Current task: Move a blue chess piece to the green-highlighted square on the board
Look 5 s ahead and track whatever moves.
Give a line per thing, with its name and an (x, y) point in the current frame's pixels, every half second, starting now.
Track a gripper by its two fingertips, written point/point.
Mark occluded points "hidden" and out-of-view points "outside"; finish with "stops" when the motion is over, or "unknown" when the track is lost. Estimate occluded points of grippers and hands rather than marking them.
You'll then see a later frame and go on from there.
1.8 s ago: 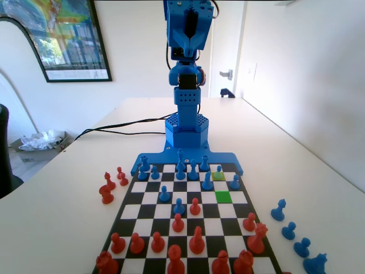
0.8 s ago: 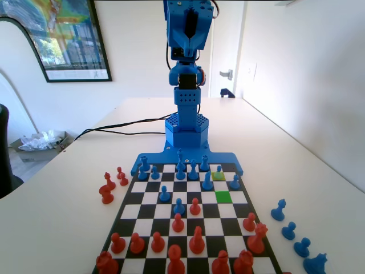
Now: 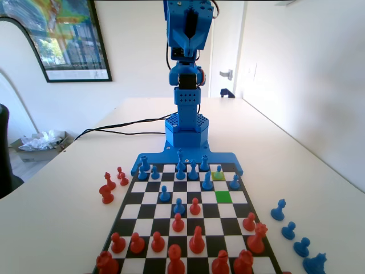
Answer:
gripper: (184, 72)/(184, 72) (184, 72)/(186, 72) (182, 72)/(182, 72) (183, 72)/(183, 72) (186, 76)/(186, 76) (201, 62)/(201, 62) (221, 111)/(223, 111) (221, 151)/(224, 151) (218, 163)/(222, 164) (215, 174)/(220, 175) (213, 177)/(218, 178)

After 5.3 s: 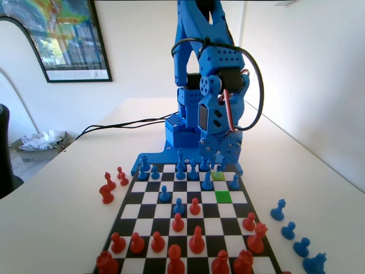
blue pawn: (218, 173) (219, 173) (219, 173) (223, 177) (227, 186) (226, 191) (223, 191) stops
gripper: (213, 177)/(217, 179) (212, 181)/(217, 182) (214, 181)/(216, 182) (220, 182)/(221, 182) (220, 195)/(221, 195) (222, 200)/(224, 200) (219, 198)/(220, 199) (217, 200)/(219, 201) (218, 201)/(221, 202) (219, 203)/(225, 205) (221, 194)/(229, 196)

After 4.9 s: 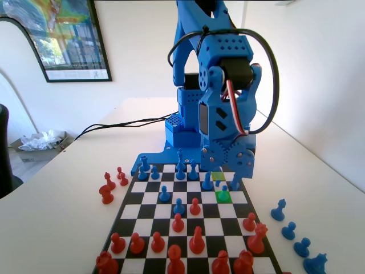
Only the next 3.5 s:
gripper: (221, 198)/(229, 200) (223, 169)/(224, 169) (209, 105)/(209, 105) (192, 86)/(192, 86) (190, 90)/(190, 90) (185, 75)/(185, 75) stops

